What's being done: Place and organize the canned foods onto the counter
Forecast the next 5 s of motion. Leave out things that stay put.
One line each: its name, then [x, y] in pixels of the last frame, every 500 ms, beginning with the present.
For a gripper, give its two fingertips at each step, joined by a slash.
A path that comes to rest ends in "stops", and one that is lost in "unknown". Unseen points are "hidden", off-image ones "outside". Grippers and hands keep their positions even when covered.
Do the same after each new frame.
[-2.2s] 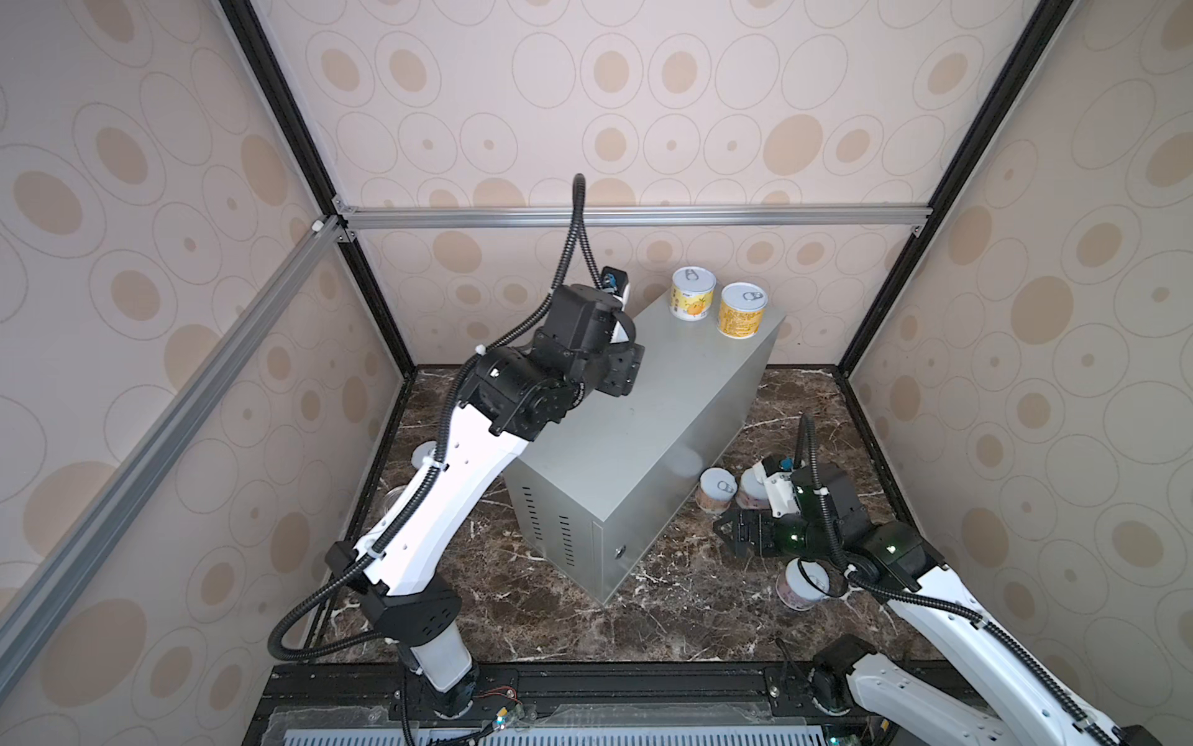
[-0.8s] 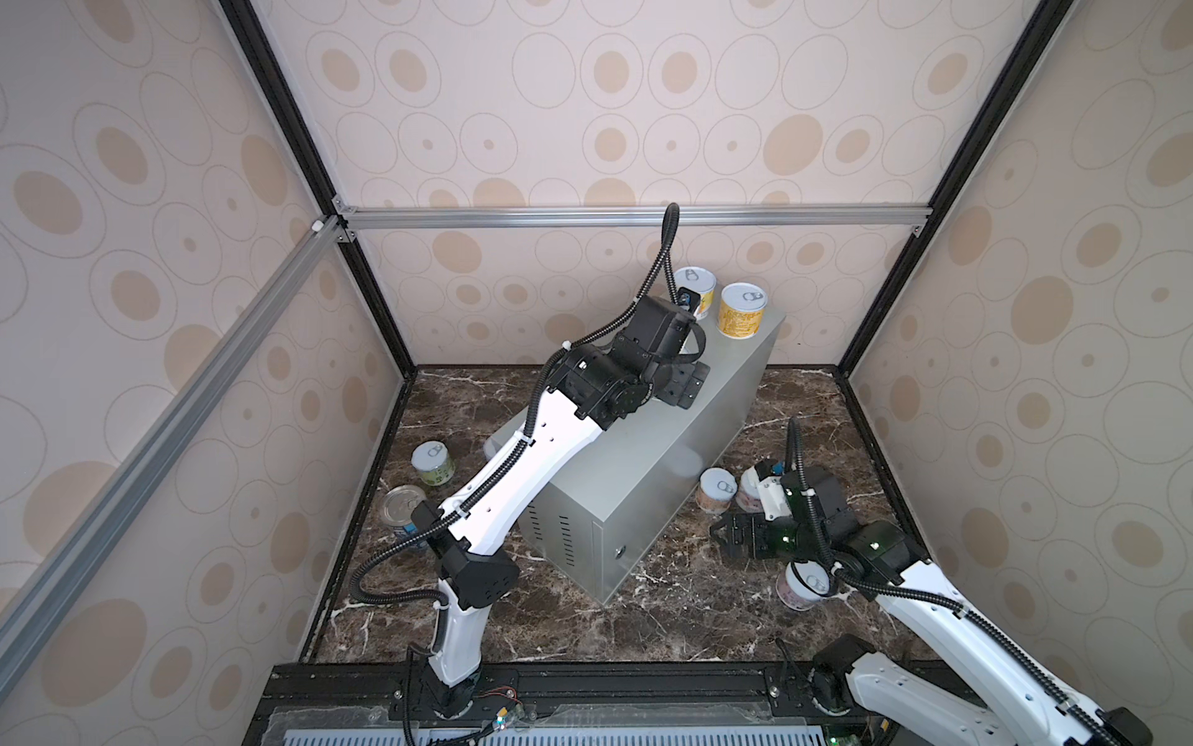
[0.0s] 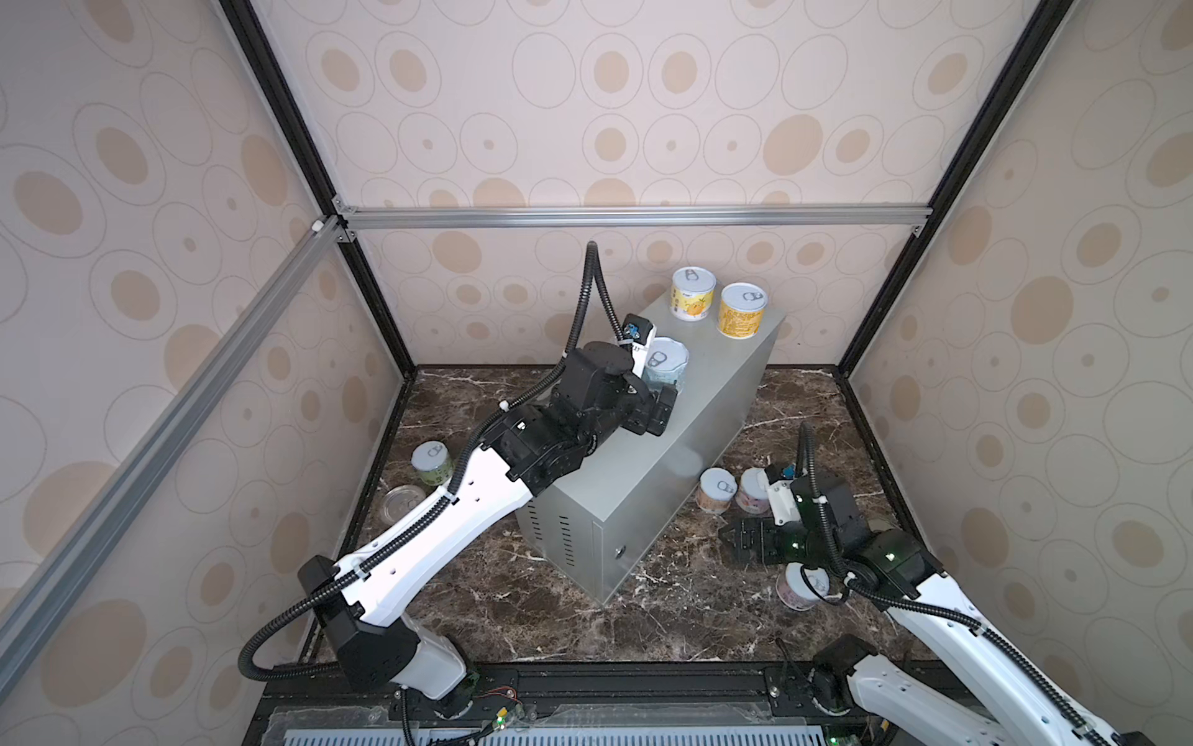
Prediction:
light blue can: [665, 366] [667, 367] [676, 361] [673, 334] [671, 316] stops
robot's left gripper: [615, 364]/[671, 388] [630, 359]/[681, 380] [648, 357]/[687, 373] [644, 329]/[682, 342] [645, 308]/[682, 319] [640, 314]/[688, 329] [629, 313]/[681, 329] [576, 331]/[634, 345] [515, 395]/[575, 403] [434, 427]/[498, 419] [408, 479]/[463, 458]

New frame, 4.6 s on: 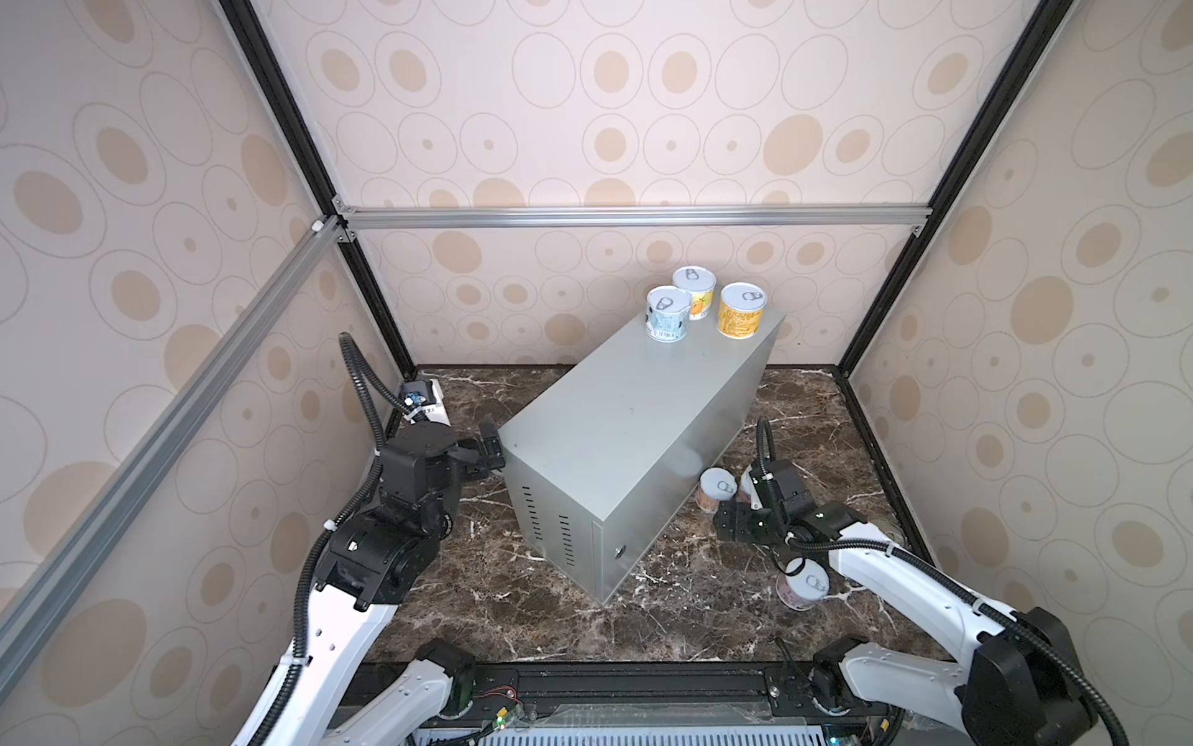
pink can: [755, 490] [755, 490] [755, 490] [755, 490] [755, 490] [755, 490] hidden [770, 470] [775, 465] [781, 447] [781, 419]
robot's left gripper: [423, 431]/[487, 419] [413, 487]/[466, 464] [436, 493]/[481, 468] [447, 498]/[490, 472] [459, 498]/[503, 474] [467, 501]/[510, 480] [467, 500]/[511, 478] [461, 493]/[505, 470] [457, 484]/[502, 459] [459, 494]/[505, 471] [451, 476]/[501, 455]
robot's right gripper: [715, 521]/[759, 526] [724, 513]/[769, 522] [746, 505]/[793, 519] [744, 493]/[789, 507] [740, 486]/[779, 499] [742, 487]/[776, 497] [742, 485]/[775, 496] [753, 480]/[787, 491] [758, 481]/[796, 487] [760, 463]/[800, 465] [763, 437]/[804, 436]

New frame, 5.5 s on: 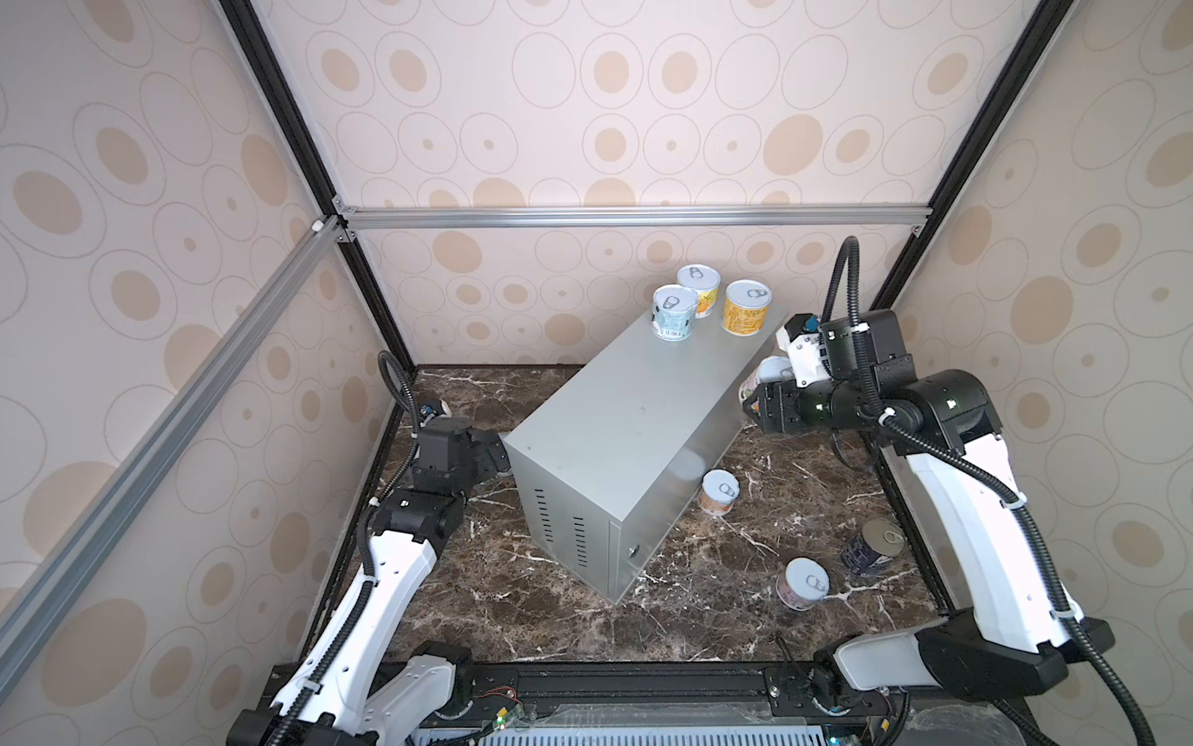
pink can: [766, 382] [734, 351] [718, 339] [713, 336] stops
robot's left gripper: [442, 458]/[493, 438] [451, 452]/[501, 434] [455, 447]/[504, 430] [457, 446]/[506, 429] [458, 446]/[506, 429] [458, 445]/[506, 428] [458, 446]/[506, 429] [458, 448]/[507, 432] [453, 455]/[504, 440] [462, 464]/[511, 451] [477, 458]/[523, 446]
robot's right gripper: [746, 406]/[786, 401] [717, 375]/[755, 368] [701, 363]/[739, 355] [698, 357]/[736, 348] [696, 356]/[733, 348] [692, 351]/[730, 343] [695, 349]/[742, 339] [723, 353]/[776, 342] [751, 414]/[806, 404] [750, 487]/[799, 483] [729, 508]/[774, 511]

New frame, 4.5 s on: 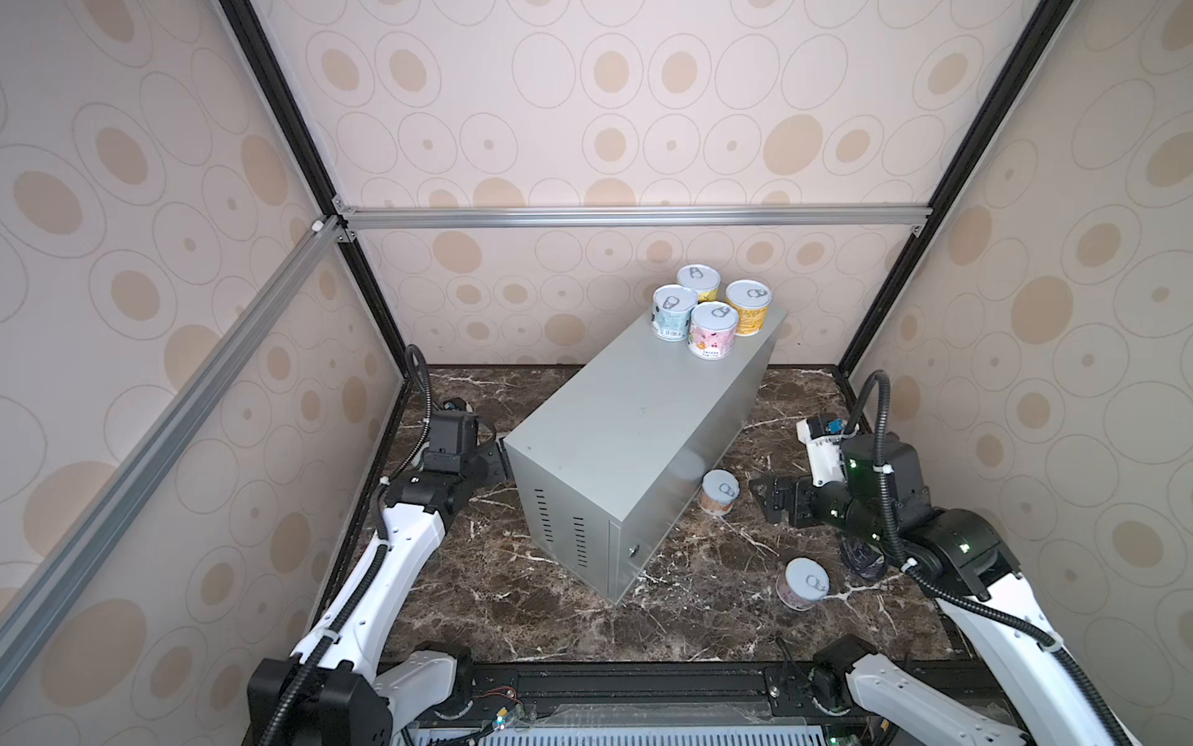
robot's left gripper: [461, 464]/[511, 451] [476, 459]/[522, 446] [475, 455]/[518, 441] [478, 458]/[519, 442] [477, 468]/[517, 453] [473, 468]/[510, 453] [476, 464]/[506, 451] [473, 464]/[503, 451] [462, 448]/[495, 435] [437, 434]/[475, 420] [447, 395]/[488, 386]
robot's right gripper: [751, 484]/[801, 479] [730, 509]/[775, 512] [710, 506]/[753, 508] [704, 499]/[746, 499] [701, 496]/[742, 496] [700, 498]/[741, 497] [700, 498]/[740, 497] [700, 500]/[739, 499] [705, 504]/[744, 503] [710, 506]/[747, 504] [716, 506]/[754, 503]

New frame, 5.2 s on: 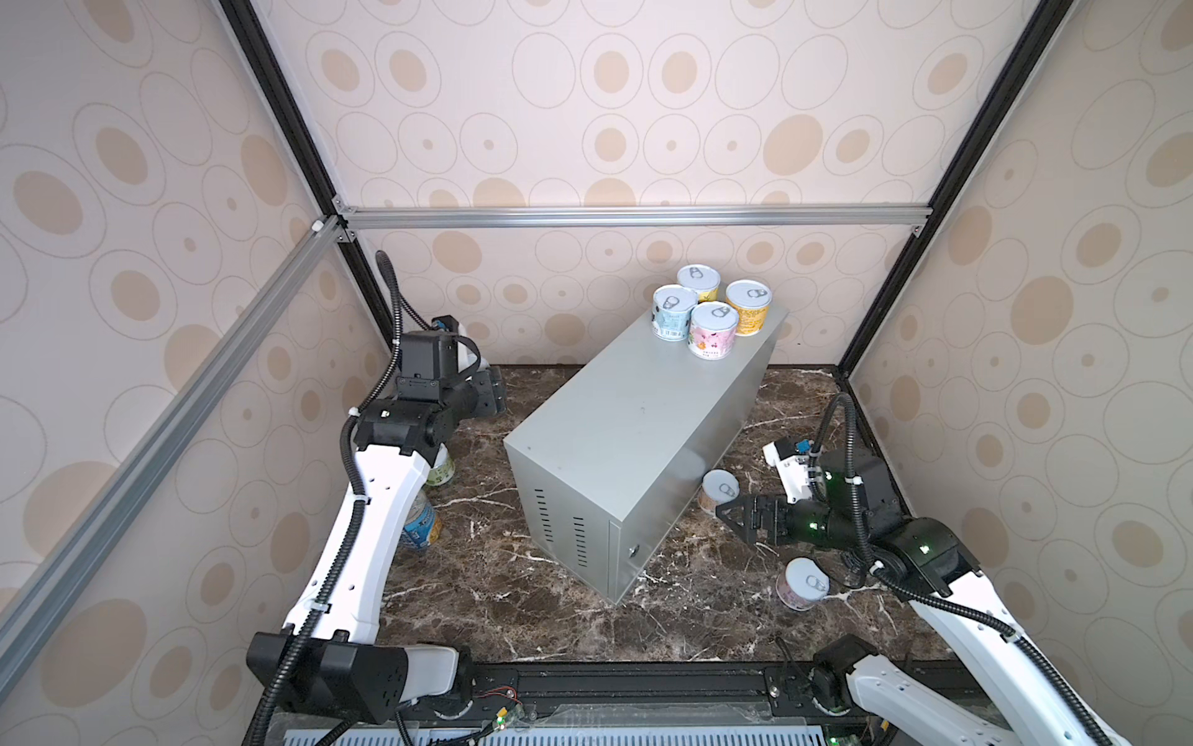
teal can with coconut picture: hidden hidden hidden hidden hidden [636, 367] [636, 365] [635, 364] [635, 364] [639, 361] [647, 345]
robot's left gripper: [462, 388]/[503, 382] [523, 357]/[566, 361] [557, 353]/[600, 363] [597, 354]/[639, 369] [616, 361]/[656, 377] [616, 354]/[665, 373] [612, 341]/[666, 362] [586, 375]/[641, 397] [600, 366]/[650, 386] [616, 362]/[655, 376] [622, 343]/[659, 355]

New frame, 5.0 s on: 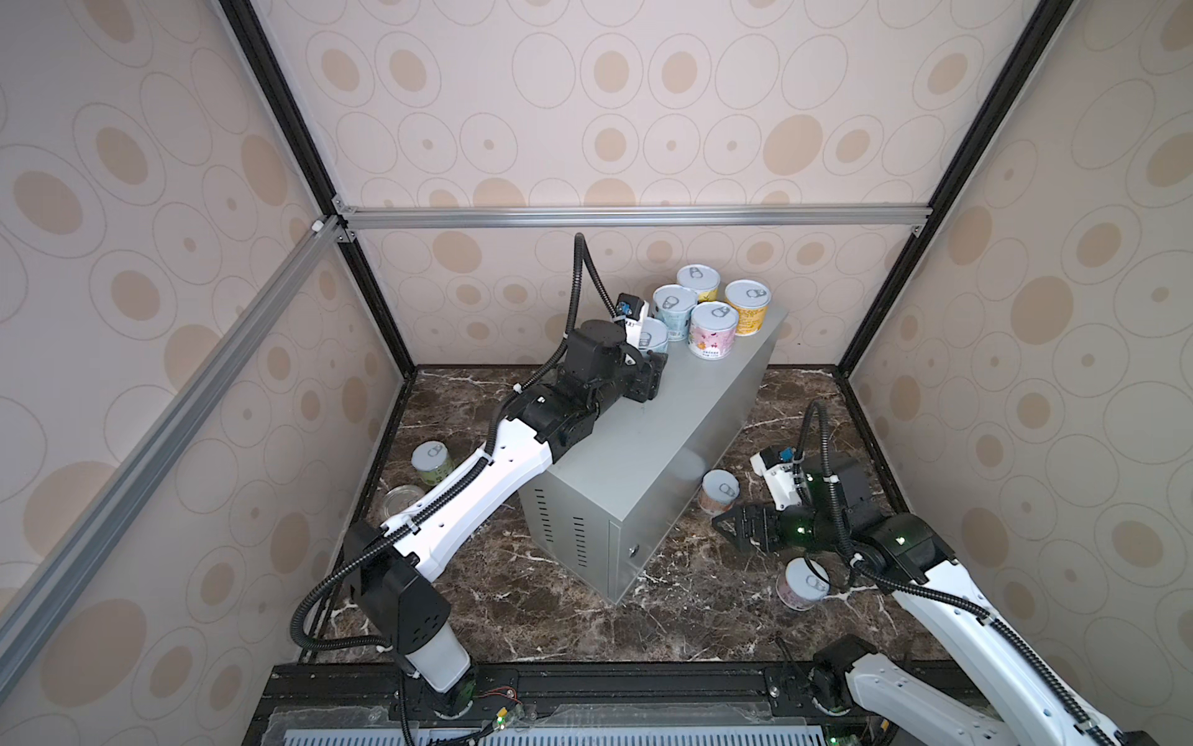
robot's left gripper: [622, 343]/[659, 355] [625, 330]/[662, 341] [630, 332]/[666, 344] [625, 335]/[669, 350] [609, 334]/[661, 351] [529, 354]/[591, 364] [449, 445]/[510, 434] [432, 513]/[485, 489] [447, 522]/[491, 493] [455, 521]/[496, 492] [461, 518]/[500, 490]
robot's right gripper: [714, 522]/[754, 516] [708, 521]/[747, 515] [707, 519]/[746, 513] [707, 519]/[747, 513] [719, 515]/[760, 509] [732, 516]/[777, 514] [727, 531]/[773, 534] [714, 534]/[758, 537] [710, 522]/[754, 528] [701, 505]/[743, 513] [708, 493]/[751, 504]

